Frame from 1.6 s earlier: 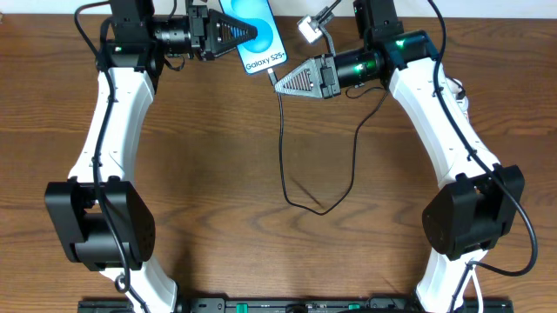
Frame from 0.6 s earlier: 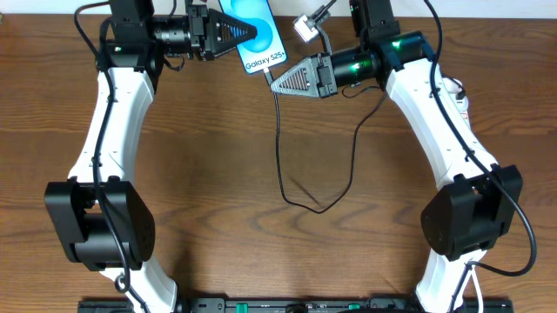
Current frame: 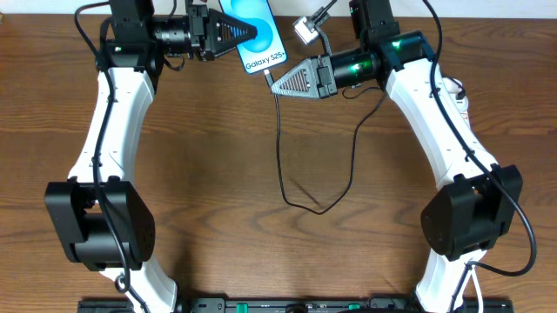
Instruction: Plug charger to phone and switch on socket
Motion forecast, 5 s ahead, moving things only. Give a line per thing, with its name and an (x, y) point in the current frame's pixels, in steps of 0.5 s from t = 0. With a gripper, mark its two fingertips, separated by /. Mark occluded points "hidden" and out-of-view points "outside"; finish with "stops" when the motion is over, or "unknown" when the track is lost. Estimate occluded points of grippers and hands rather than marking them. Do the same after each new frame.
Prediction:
blue-screen Galaxy phone: (252, 26) (252, 26) (252, 26) (248, 23) (246, 22) (247, 22) (248, 24) (234, 38) (259, 97) (296, 122) (303, 128)
black charging cable: (339, 139) (340, 139) (340, 138) (340, 137) (339, 136) (338, 136) (338, 136) (337, 142) (345, 164) (359, 175) (363, 178)
robot's left gripper: (254, 31)/(254, 31) (254, 31)/(254, 31) (254, 31)/(254, 31) (251, 29)/(251, 28) (250, 28)/(250, 28) (249, 27)/(249, 27) (254, 30)/(254, 29) (237, 45)/(237, 44) (256, 106)/(257, 105) (299, 128)/(300, 128) (305, 135)/(306, 135)
robot's right gripper: (270, 92)/(270, 92) (272, 90)/(272, 90) (272, 89)/(272, 89) (270, 83)/(270, 83) (266, 82)/(266, 82) (265, 79)/(265, 79) (264, 80)/(266, 79) (269, 91)/(285, 91) (312, 82)/(341, 89) (314, 86)/(346, 91) (311, 88)/(343, 93)

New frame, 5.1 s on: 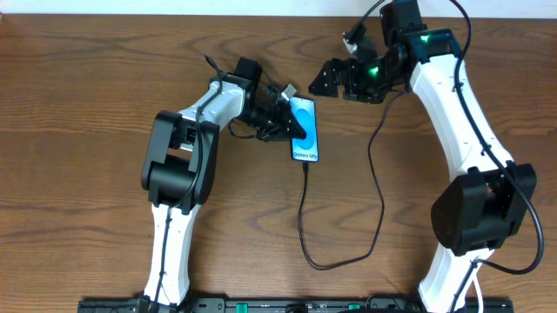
robot's left gripper: (305, 137)/(306, 136) (299, 142)/(304, 140) (290, 140)/(306, 136) (272, 134)/(299, 131) (179, 85)/(214, 77) (158, 75)/(195, 64) stops
robot's right gripper: (309, 90)/(341, 94) (308, 92)/(342, 95) (329, 97)/(369, 100) (358, 95)/(401, 100) (443, 87)/(483, 109) (492, 101)/(521, 134) (484, 102)/(508, 135) (477, 108)/(498, 141) (473, 106)/(493, 139) (471, 106)/(491, 139) (468, 106)/(488, 140)

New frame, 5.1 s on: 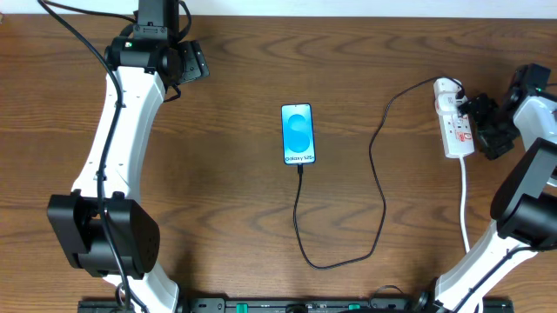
robot's right gripper: (465, 108)/(485, 141) (446, 121)/(472, 155) (436, 121)/(476, 152) (375, 169)/(425, 174) (385, 175)/(437, 178) (384, 184)/(436, 179) (393, 179)/(441, 172) (391, 181)/(439, 172) (401, 178)/(451, 173) stops

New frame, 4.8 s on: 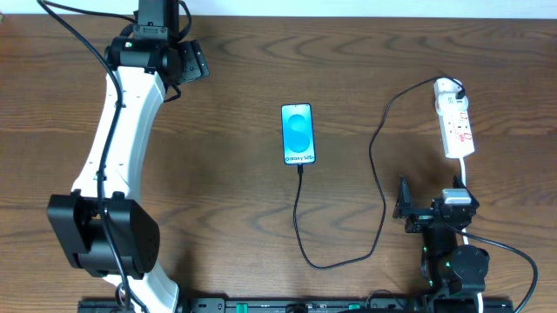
robot's left gripper: (158, 75)/(195, 64) (158, 75)/(195, 64) (158, 92)/(195, 82) (159, 125)/(195, 115) (142, 143)/(183, 137) (143, 161)/(185, 162) (149, 181)/(191, 187) (153, 187)/(194, 191) (147, 184)/(188, 183) (138, 180)/(179, 176) (142, 183)/(182, 178)

